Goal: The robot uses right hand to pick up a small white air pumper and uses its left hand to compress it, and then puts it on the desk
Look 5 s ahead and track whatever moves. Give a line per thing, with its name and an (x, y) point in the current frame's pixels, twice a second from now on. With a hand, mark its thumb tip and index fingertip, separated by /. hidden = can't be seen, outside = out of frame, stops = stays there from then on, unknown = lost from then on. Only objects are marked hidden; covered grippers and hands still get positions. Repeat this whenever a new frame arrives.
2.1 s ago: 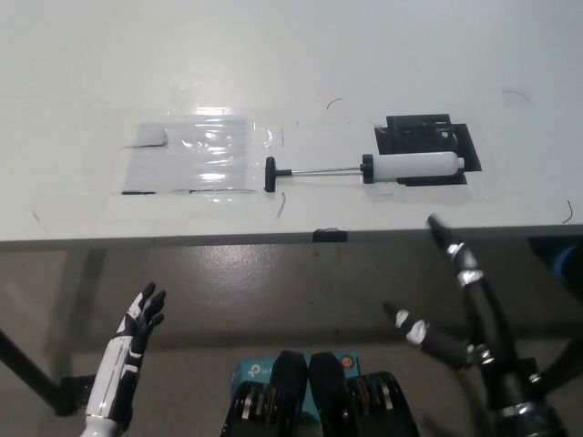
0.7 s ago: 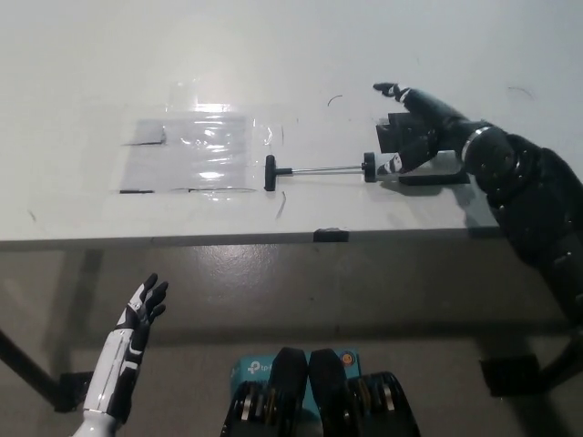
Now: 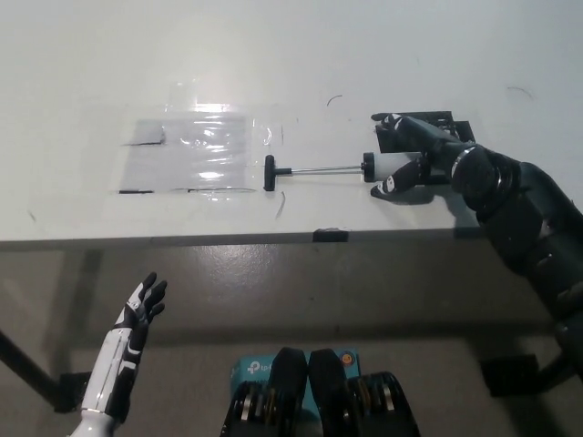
small white air pump with black handle: (369, 168) (376, 159) (394, 137) (410, 147) (409, 149) (396, 153) (346, 177) stops
left robot hand: (142, 319)/(153, 274) (137, 318)/(147, 273) (128, 318)/(139, 271) (120, 315)/(132, 268) (117, 316)/(129, 268) (116, 318)/(129, 269) (117, 320)/(129, 272) (116, 319)/(129, 270) (114, 313)/(128, 264) (113, 311)/(127, 262) (114, 309)/(127, 259)
right robot hand: (373, 192)/(373, 117) (381, 184)/(383, 118) (399, 167)/(391, 121) (400, 156)/(392, 125) (396, 148)/(392, 121) (384, 126)/(379, 100) (357, 91)/(335, 55) (351, 157)/(336, 88) (373, 223)/(360, 146) (386, 236)/(373, 165) (382, 212)/(370, 140)

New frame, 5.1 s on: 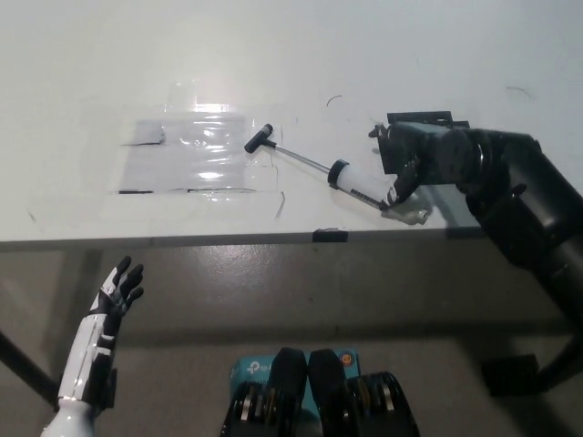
small white air pump with black handle: (344, 178) (344, 178) (344, 177) (347, 164) (359, 147) (370, 143) (357, 154) (332, 173) (315, 195) (308, 217) (316, 217)
left robot hand: (115, 309)/(128, 259) (138, 308)/(128, 258) (134, 307)/(129, 258) (125, 307)/(129, 258) (116, 298)/(128, 248) (114, 292)/(127, 242) (109, 274)/(126, 222) (102, 245)/(124, 188) (95, 184)/(119, 120) (101, 161)/(127, 90) (118, 187)/(150, 101)
right robot hand: (382, 208)/(370, 135) (380, 213)/(370, 144) (378, 217)/(366, 150) (377, 191)/(368, 145) (380, 171)/(376, 135) (388, 170)/(379, 130) (379, 181)/(370, 135) (357, 199)/(355, 145) (356, 220)/(337, 150) (358, 240)/(328, 167) (363, 239)/(336, 170)

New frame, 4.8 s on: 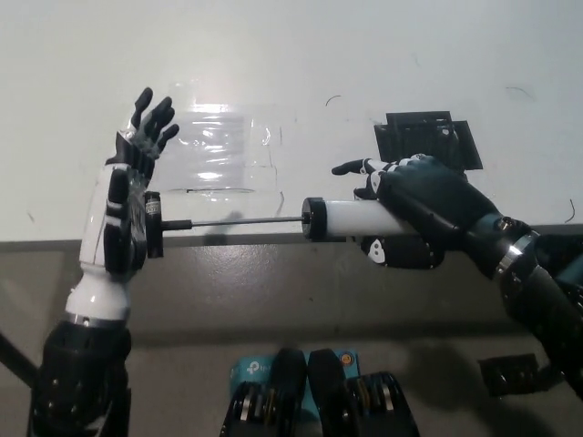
small white air pump with black handle: (313, 219) (319, 213) (311, 215) (303, 214) (304, 211) (319, 202) (342, 180) (412, 95) (411, 96) (410, 126) (411, 133)
left robot hand: (119, 170)/(148, 90) (117, 211)/(152, 118) (118, 200)/(153, 110) (139, 182)/(173, 96) (162, 182)/(194, 95) (179, 188)/(208, 101) (160, 194)/(184, 109) (87, 218)/(107, 146) (70, 245)/(89, 178) (69, 253)/(87, 186) (71, 254)/(89, 188)
right robot hand: (361, 240)/(333, 171) (365, 237)/(339, 168) (358, 242)/(330, 176) (331, 243)/(306, 173) (312, 236)/(288, 171) (316, 227)/(292, 164) (349, 205)/(325, 145) (416, 118)/(411, 76) (416, 116)/(418, 70) (408, 152)/(396, 97) (394, 148)/(386, 65)

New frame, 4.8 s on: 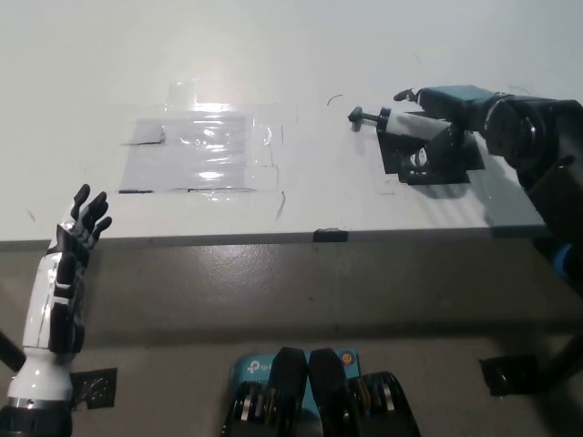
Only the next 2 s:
small white air pump with black handle: (412, 126) (411, 143) stops
left robot hand: (68, 254)/(87, 187) (75, 255)/(93, 189) (107, 253)/(126, 193) (131, 274)/(150, 225) (131, 307)/(150, 261)
right robot hand: (407, 162)/(395, 98) (373, 127)/(373, 15) (369, 256)/(408, 145) (385, 293)/(444, 199) (388, 323)/(449, 231)

